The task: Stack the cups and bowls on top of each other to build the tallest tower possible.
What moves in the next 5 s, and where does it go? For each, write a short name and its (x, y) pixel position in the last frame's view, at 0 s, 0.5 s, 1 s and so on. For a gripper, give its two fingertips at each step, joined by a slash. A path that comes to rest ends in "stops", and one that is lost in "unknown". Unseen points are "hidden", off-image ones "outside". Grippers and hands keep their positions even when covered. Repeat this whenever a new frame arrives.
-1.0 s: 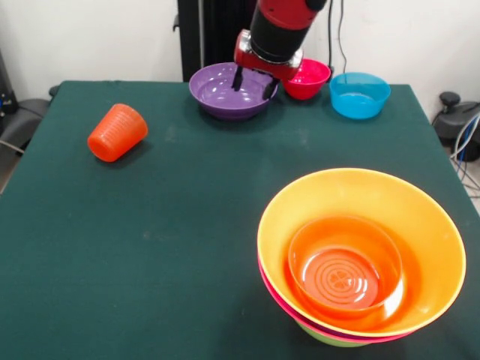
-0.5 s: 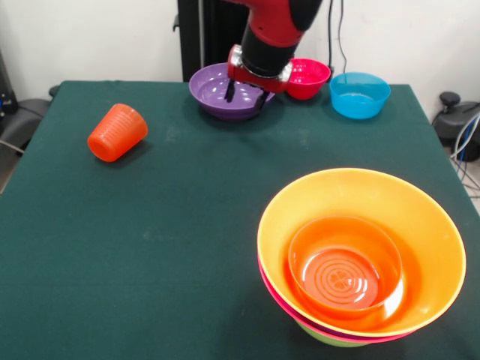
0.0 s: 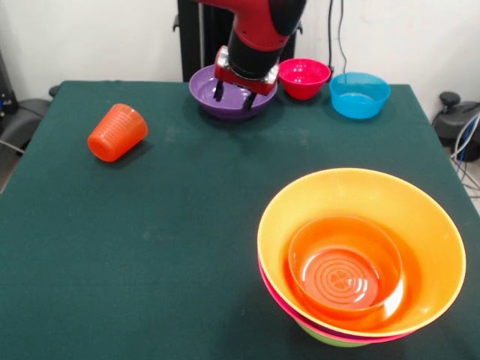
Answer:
purple bowl: (233, 91) (233, 91) (233, 91) (233, 91) (233, 91) (233, 88) (233, 84) (227, 81) (223, 80) (209, 77) (187, 69)
robot gripper: (217, 101)/(246, 110) (209, 95)/(238, 106) (206, 92)/(233, 106) (204, 100)/(228, 118) (208, 103)/(230, 121) (221, 99)/(243, 117) (232, 93)/(253, 111) (238, 93)/(253, 105) (240, 95)/(250, 103) (233, 91)/(243, 99) (214, 83)/(224, 92)

